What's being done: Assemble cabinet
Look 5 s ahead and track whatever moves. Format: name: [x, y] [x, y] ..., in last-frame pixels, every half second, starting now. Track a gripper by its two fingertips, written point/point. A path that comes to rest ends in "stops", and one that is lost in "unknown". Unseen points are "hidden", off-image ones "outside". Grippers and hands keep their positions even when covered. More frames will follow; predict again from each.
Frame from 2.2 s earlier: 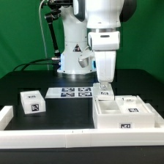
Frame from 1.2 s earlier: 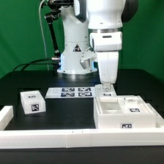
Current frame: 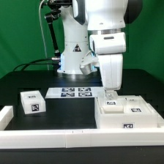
white cabinet door with handle: [109, 99] [113, 104] [114, 106] stops
gripper: [109, 97]/[109, 96] [113, 102]/[113, 102] [114, 104]/[114, 103] [112, 104]/[109, 97] [106, 95]/[107, 88] [103, 95]/[109, 88] [99, 95]/[114, 88] [101, 95]/[127, 89] [103, 94]/[132, 89] [103, 97]/[132, 93] [103, 98]/[132, 95]

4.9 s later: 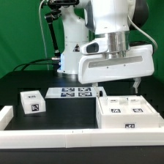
white cabinet body: [127, 113] [127, 113] [127, 113] [126, 113] [124, 112] [124, 112] [125, 108] [126, 104] [127, 102] [127, 101] [126, 100]
white cabinet door with handle: [114, 106] [114, 106] [114, 106] [113, 105] [111, 105] [111, 104] [112, 100] [114, 96] stops
gripper: [103, 98]/[132, 94] [104, 106]/[133, 103] [109, 111]/[137, 108] [104, 113]/[133, 110] [106, 113]/[119, 112] [114, 112]/[115, 112] [116, 105]/[116, 105] [119, 89]/[119, 89] [120, 82]/[120, 82] [120, 75]/[121, 75] [122, 75]/[122, 74]

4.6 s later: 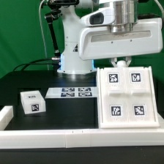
white cabinet door with handle: [115, 94] [115, 95] [114, 96] [115, 104] [115, 107] stops
gripper: [121, 75]/[121, 75] [122, 75]/[122, 75] [120, 70]/[120, 70] [123, 69]/[123, 69] [117, 73]/[126, 72] [72, 81]/[99, 77] [50, 85]/[78, 81] [44, 86]/[71, 82] [20, 95]/[46, 90] [20, 102]/[45, 96] [19, 104]/[44, 99]

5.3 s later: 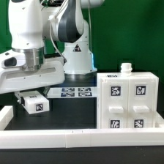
white rectangular cabinet top: [34, 102] [44, 91] [68, 71] [96, 59] [105, 55] [112, 53] [119, 55] [126, 57] [128, 61] [129, 66] [129, 66]
gripper: [22, 104]/[41, 100] [28, 97]/[46, 93] [53, 72]/[72, 69] [82, 59]/[104, 57] [87, 59]/[109, 57] [97, 50]/[119, 48] [111, 55]/[136, 53] [110, 58]/[134, 56] [111, 64]/[136, 62] [113, 67]/[137, 64] [113, 66]/[137, 64]

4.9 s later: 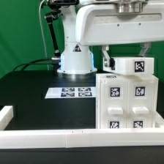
white cabinet body: [126, 103] [126, 103] [127, 103] [130, 102] stops
white cabinet door with handle: [115, 108] [115, 108] [115, 108] [118, 107] [120, 108] stops
white rectangular cabinet top: [129, 66] [129, 66] [126, 66] [129, 66] [132, 65] [134, 66] [133, 66] [132, 67] stops
gripper: [113, 66]/[137, 64] [112, 66]/[138, 64] [114, 66]/[141, 65] [121, 65]/[145, 66] [126, 64]/[144, 67] [130, 65]/[140, 68] [134, 65]/[136, 68] [137, 64]/[135, 69] [141, 56]/[141, 60] [142, 52]/[146, 54] [134, 51]/[159, 50]

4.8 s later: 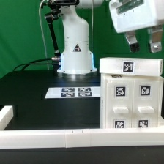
gripper: [136, 52]/[154, 52] [135, 50]/outside [131, 52]/outside [129, 54]/outside [129, 57]/[153, 49] [127, 65]/[144, 57] [124, 71]/[140, 62] [123, 70]/[140, 63] [119, 70]/[143, 64] [119, 69]/[147, 66] [122, 68]/[145, 67]

